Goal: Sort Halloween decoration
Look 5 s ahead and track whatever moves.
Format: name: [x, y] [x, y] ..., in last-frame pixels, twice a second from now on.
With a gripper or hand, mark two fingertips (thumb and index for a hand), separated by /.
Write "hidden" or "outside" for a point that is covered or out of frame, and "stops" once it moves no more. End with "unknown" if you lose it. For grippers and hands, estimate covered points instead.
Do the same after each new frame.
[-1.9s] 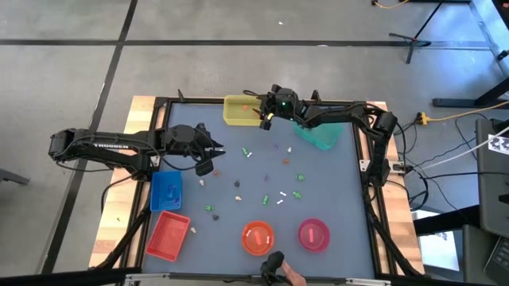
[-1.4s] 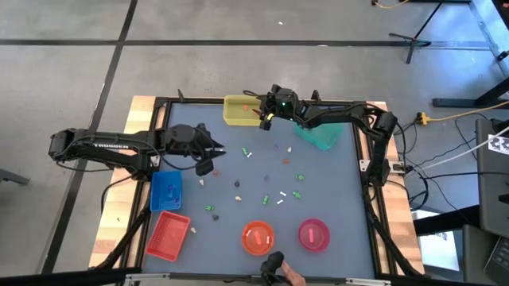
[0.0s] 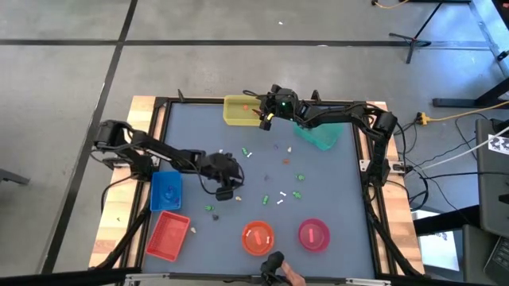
small black decoration: [237, 184] [237, 184] [237, 184] [237, 184] [237, 184] [237, 184] [237, 184] [238, 183] [235, 178] [231, 173] [229, 170]
human hand: [286, 276]/[283, 262] [286, 276]/[283, 262] [286, 276]/[283, 262] [286, 276]/[283, 262] [286, 276]/[283, 262] [285, 277]/[282, 265] [283, 283]/[280, 272] outside outside outside outside
robot's left gripper: [243, 180]/[243, 185] [240, 178]/[240, 186] [239, 180]/[239, 188] [238, 181]/[239, 189] [238, 182]/[238, 187] [239, 183]/[239, 185] [241, 182]/[241, 184] [242, 179]/[242, 182] [243, 178]/[243, 181] [233, 171]/[233, 174] [228, 166]/[228, 169]
robot's right gripper: [253, 109]/[257, 98] [253, 109]/[257, 98] [253, 109]/[257, 98] [253, 108]/[257, 98] [253, 108]/[257, 98] [253, 109]/[256, 99] [250, 112]/[254, 101] [253, 126]/[257, 116] [250, 161]/[248, 151] [247, 177]/[244, 165] [248, 185]/[245, 174]

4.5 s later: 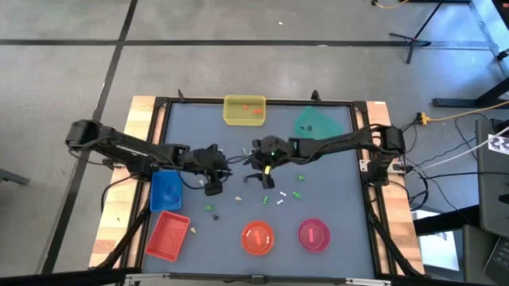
robot's right gripper: [247, 177]/[244, 165] [248, 185]/[245, 174] [246, 185]/[244, 175] [246, 184]/[245, 177] [246, 183]/[245, 178] [238, 182]/[237, 176] [239, 181]/[238, 176] [241, 185]/[239, 175] [242, 183]/[241, 177] [242, 182]/[241, 178] [252, 172]/[251, 167]

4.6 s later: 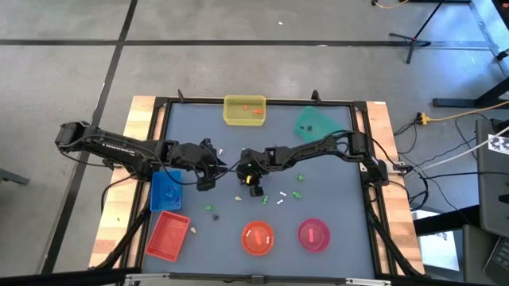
small black decoration: [227, 167] hidden hidden hidden hidden hidden hidden [316, 122] hidden [316, 122] [316, 122]
robot's left gripper: [228, 166]/[228, 169] [228, 166]/[228, 169] [228, 166]/[228, 169] [228, 163]/[228, 166] [228, 164]/[228, 167] [228, 163]/[228, 167] [230, 161]/[231, 167] [239, 141]/[240, 147] [270, 126]/[270, 133] [292, 133]/[292, 140] [288, 139]/[287, 145]
robot's right gripper: [242, 182]/[241, 178] [256, 167]/[255, 162] [288, 143]/[287, 138] [309, 118]/[310, 113] [311, 118]/[313, 114] [311, 118]/[313, 113] [310, 120]/[314, 110] [308, 109]/[313, 99] [315, 110]/[323, 99] [320, 133]/[327, 123] [311, 151]/[317, 142]

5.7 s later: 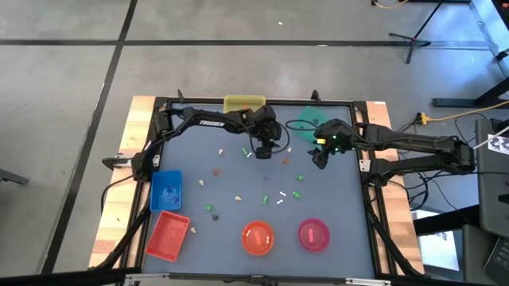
robot's left gripper: [280, 141]/[280, 146] [279, 142]/[278, 148] [278, 142]/[277, 148] [279, 143]/[278, 148] [279, 144]/[278, 150] [279, 145]/[278, 149] [279, 146]/[278, 148] [279, 147]/[279, 147] [279, 147]/[279, 147] [280, 142]/[280, 142] [264, 153]/[264, 153]

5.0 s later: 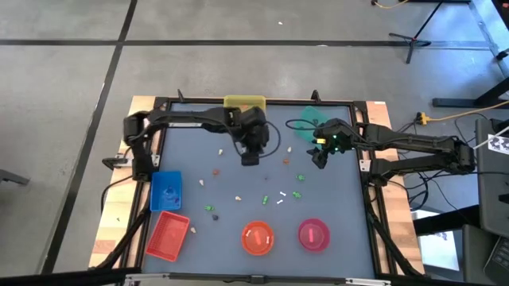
robot's left gripper: [264, 153]/[264, 153] [224, 174]/[224, 174] [187, 183]/[187, 183] [173, 187]/[173, 187] [172, 186]/[174, 189] [171, 185]/[175, 192] [171, 192]/[175, 198] [192, 185]/[197, 191] [198, 178]/[204, 183] stops

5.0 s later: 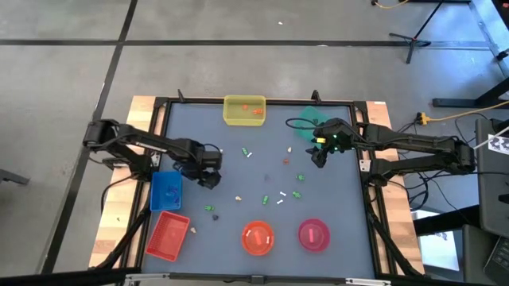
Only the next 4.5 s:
robot's left gripper: [196, 180]/[203, 184] [199, 180]/[206, 184] [197, 181]/[204, 185] [197, 180]/[204, 184] [198, 180]/[204, 183] [199, 181]/[203, 183] [201, 181]/[203, 183] [201, 181]/[203, 182] [209, 178]/[210, 180] [210, 184]/[212, 186]

